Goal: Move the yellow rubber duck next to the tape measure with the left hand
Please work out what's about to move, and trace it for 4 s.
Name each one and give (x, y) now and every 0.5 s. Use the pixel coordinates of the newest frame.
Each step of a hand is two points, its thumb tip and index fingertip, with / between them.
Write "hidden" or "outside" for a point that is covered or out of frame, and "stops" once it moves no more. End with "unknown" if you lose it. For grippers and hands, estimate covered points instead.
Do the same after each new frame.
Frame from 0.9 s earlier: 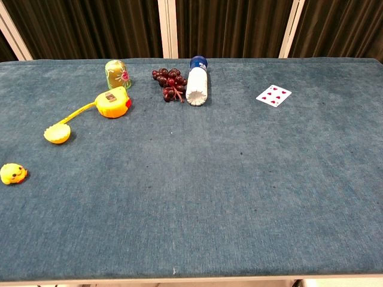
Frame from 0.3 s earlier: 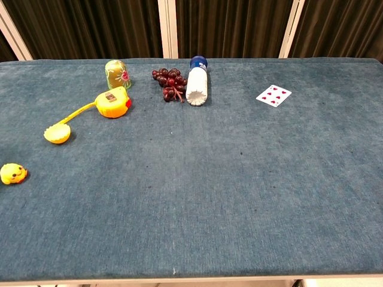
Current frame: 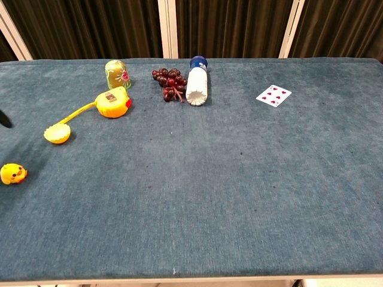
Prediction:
yellow rubber duck: (14, 173) (14, 173) (13, 173) (12, 157) (50, 126) (58, 125) (55, 129) stops
left robot hand: (0, 164)/(11, 126) (9, 184)/(27, 150) (10, 182)/(22, 162) (8, 168)/(21, 148) (48, 135)/(57, 119) (57, 133)/(64, 118) (53, 136)/(60, 122) outside outside

